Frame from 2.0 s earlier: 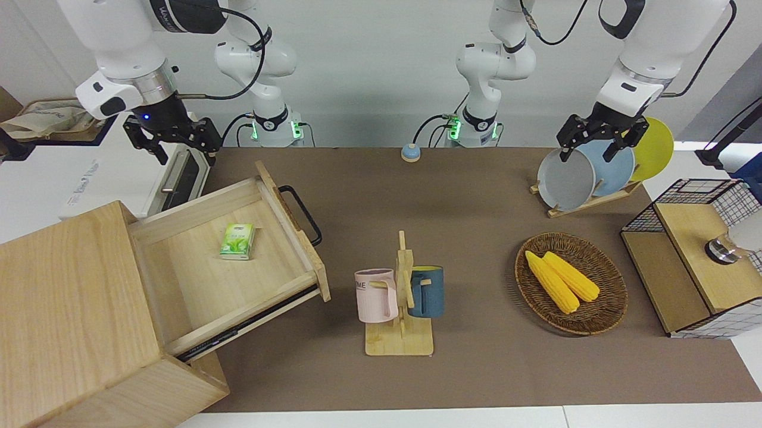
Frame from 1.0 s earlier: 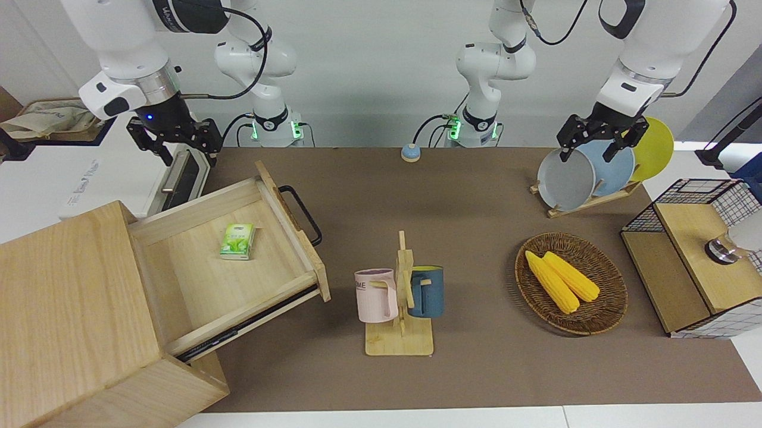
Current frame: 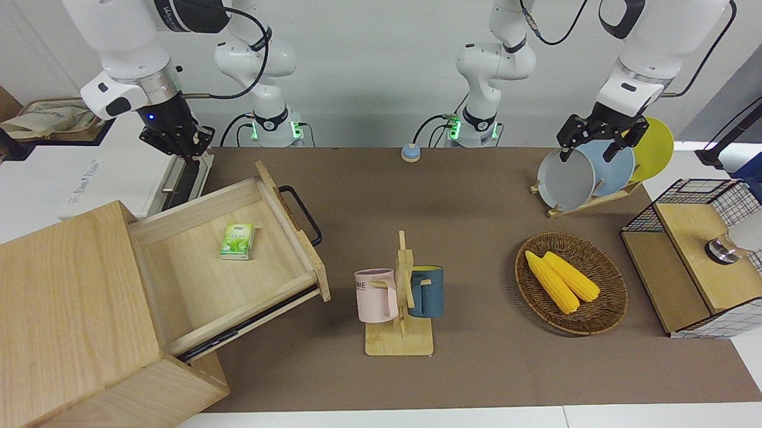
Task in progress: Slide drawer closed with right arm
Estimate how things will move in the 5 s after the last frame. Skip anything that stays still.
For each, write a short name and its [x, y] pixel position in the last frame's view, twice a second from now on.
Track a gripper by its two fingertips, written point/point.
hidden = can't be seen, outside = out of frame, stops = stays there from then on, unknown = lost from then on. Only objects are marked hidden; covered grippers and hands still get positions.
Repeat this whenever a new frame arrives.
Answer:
wooden drawer with black handle: [226, 263] [226, 263] [226, 263] [226, 263] [226, 263] [226, 263] [226, 263] [219, 266] [192, 279] [158, 295] [136, 305]
small green box: [237, 241] [237, 241] [237, 241] [237, 241] [237, 241] [237, 241] [237, 241] [230, 244] [201, 257] [173, 270] hidden
left gripper: [192, 165]/[198, 164] [208, 159]/[214, 158] [225, 152]/[230, 151] [287, 143]/[292, 142] [332, 164]/[337, 162] [338, 182]/[343, 179] [338, 218]/[344, 214] [316, 235]/[322, 231] [284, 249]/[290, 245] [248, 258]/[254, 255] [222, 262]/[229, 258]

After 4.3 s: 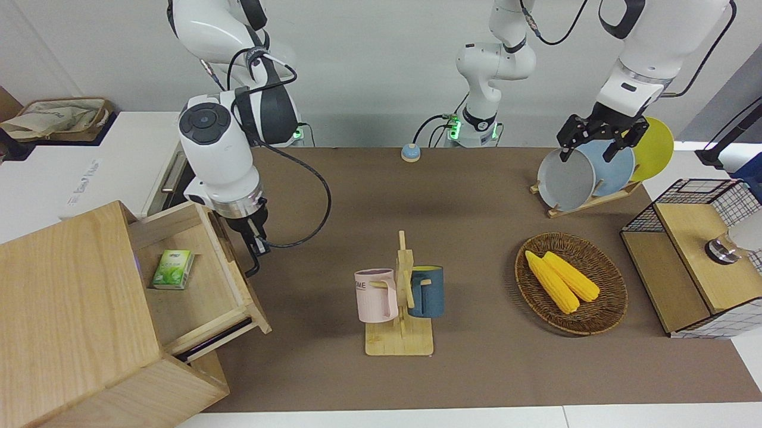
wooden drawer with black handle: [166, 291] [143, 301] [121, 312] [103, 320] stops
left gripper: [256, 257]/[262, 253] [231, 261]/[237, 257] [206, 264]/[212, 261] [186, 267]/[192, 264] [186, 268]/[192, 264] [185, 269]/[191, 265] [191, 269]/[197, 266] [205, 269]/[211, 266] [225, 255]/[230, 252] [225, 213]/[229, 210] [207, 189]/[213, 187]

